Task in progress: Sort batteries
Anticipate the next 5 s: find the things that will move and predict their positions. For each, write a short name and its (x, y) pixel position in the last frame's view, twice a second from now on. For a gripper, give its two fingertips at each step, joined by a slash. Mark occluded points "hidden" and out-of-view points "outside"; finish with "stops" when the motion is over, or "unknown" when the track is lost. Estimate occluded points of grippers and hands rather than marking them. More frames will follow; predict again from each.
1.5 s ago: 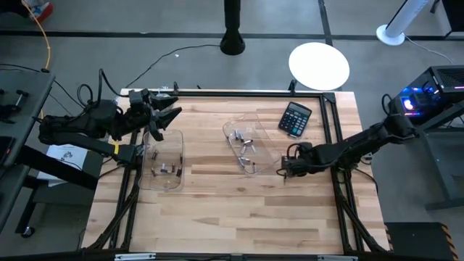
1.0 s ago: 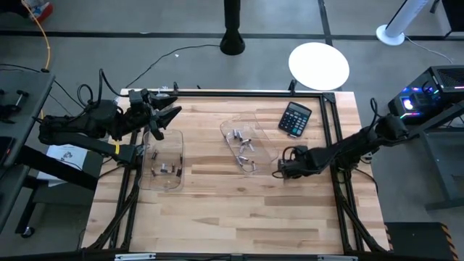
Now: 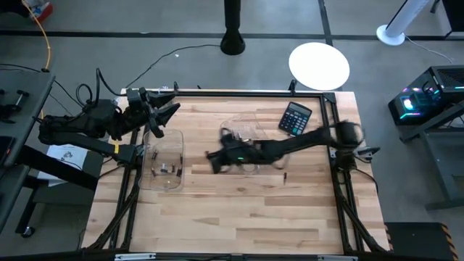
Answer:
dark battery: (207, 154) (188, 160) (168, 167) (162, 167) stops
dark battery: (285, 176) (285, 176) (285, 176) hidden hidden hidden hidden (191, 158) (172, 155) (168, 161) (169, 167)
robot's left gripper: (175, 95)/(179, 103) (172, 93)/(175, 101) (167, 92)/(171, 100) (167, 91)/(171, 100) (167, 91)/(171, 99) (166, 89)/(171, 97) (167, 89)/(171, 97) (169, 91)/(173, 98) (167, 91)/(170, 99) (165, 102)/(167, 109) (175, 148)/(176, 148)
robot's right gripper: (209, 155)/(209, 155) (168, 160)/(169, 158) (203, 156)/(206, 147) (277, 182)/(283, 173) (281, 180)/(289, 179) (281, 178)/(288, 177) (279, 172)/(279, 172) (206, 157)/(206, 157) (167, 155)/(168, 153) (200, 139)/(204, 130) (261, 110)/(261, 109)

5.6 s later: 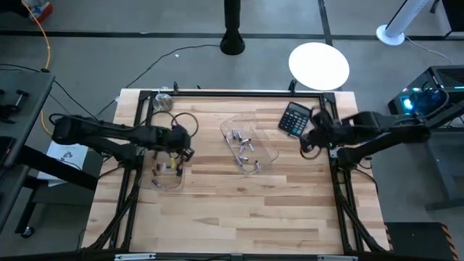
clear tray with dark batteries: (162, 160) (185, 147) (200, 135) (201, 133) (202, 136) (205, 141) stops
dark battery: (158, 167) (177, 151) (195, 141) (199, 140) (199, 144) (198, 151) (199, 154) stops
dark battery: (169, 167) (187, 155) (203, 143) (205, 140) (205, 141) (205, 141) (208, 140) (208, 137) (208, 135) stops
robot's left gripper: (183, 144)/(183, 144) (208, 131)/(208, 131) (226, 109)/(226, 109) (171, 113)/(171, 113) (170, 144)/(170, 144) (181, 151)/(181, 151) (186, 145)/(186, 145) (188, 116)/(188, 116) (186, 132)/(186, 132) stops
robot's right gripper: (304, 135)/(304, 135) (293, 156)/(293, 156) (290, 158)/(290, 158) (283, 154)/(283, 154) (278, 156)/(278, 156) (261, 164)/(261, 164) (266, 164)/(266, 164) (285, 151)/(285, 151) (283, 135)/(283, 135) (292, 156)/(292, 156) (274, 148)/(274, 148)

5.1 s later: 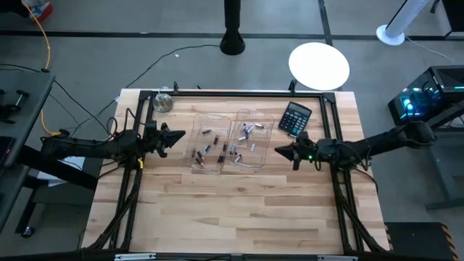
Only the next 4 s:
robot's left gripper: (185, 132)/(185, 132) (185, 133)/(185, 133) (178, 133)/(178, 133) (181, 139)/(181, 139) (181, 141)/(181, 141) (182, 151)/(182, 151) stops
robot's right gripper: (274, 149)/(274, 149) (282, 154)/(282, 154) (286, 150)/(286, 150) (295, 139)/(295, 139) (293, 142)/(293, 142) stops

